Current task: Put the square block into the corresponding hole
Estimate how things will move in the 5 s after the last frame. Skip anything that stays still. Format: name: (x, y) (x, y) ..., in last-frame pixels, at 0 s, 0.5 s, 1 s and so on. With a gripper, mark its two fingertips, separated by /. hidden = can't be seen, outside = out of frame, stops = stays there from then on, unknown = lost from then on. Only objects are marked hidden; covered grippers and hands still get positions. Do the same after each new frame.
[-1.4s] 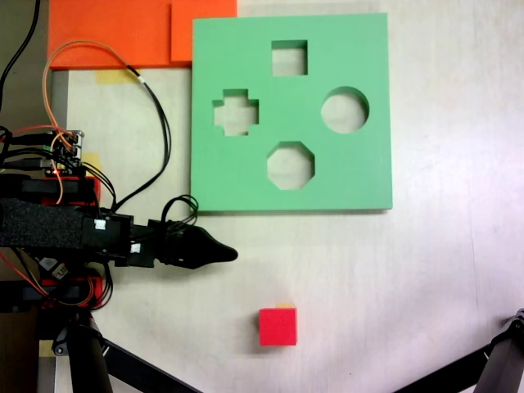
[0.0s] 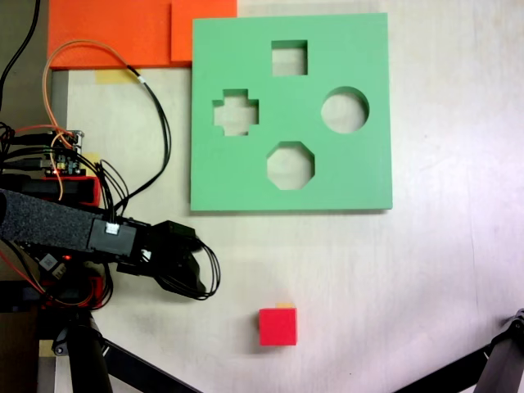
red square block: (278, 326) (278, 326) (278, 326) hidden hidden hidden (276, 305) (275, 272) (279, 193) (282, 114) (285, 64)
gripper: (214, 287)/(201, 252) (252, 286)/(236, 245) (286, 325)/(265, 267) (290, 358)/(269, 292) (290, 354)/(268, 291) (285, 339)/(272, 298) (273, 329)/(262, 297) (278, 284)/(268, 249) (283, 125)/(267, 95) (291, 94)/(277, 64) (285, 84)/(270, 55)

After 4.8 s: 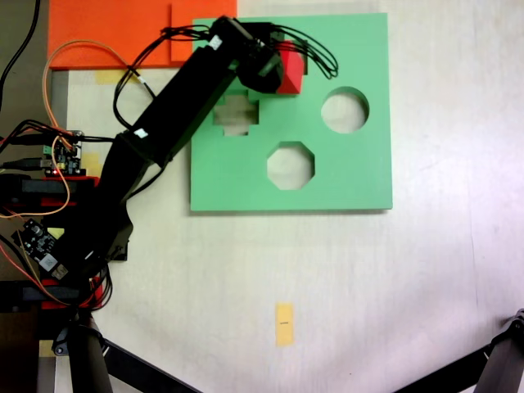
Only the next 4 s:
red square block: (284, 67) (285, 59) (287, 52) stops
gripper: (288, 89)/(273, 59) (285, 83)/(270, 54) (295, 74)/(278, 46) (296, 66)/(279, 39) (310, 87)/(280, 38) (302, 77)/(255, 25) (246, 236)/(228, 207) (265, 247)/(248, 235) (241, 238)/(219, 235)

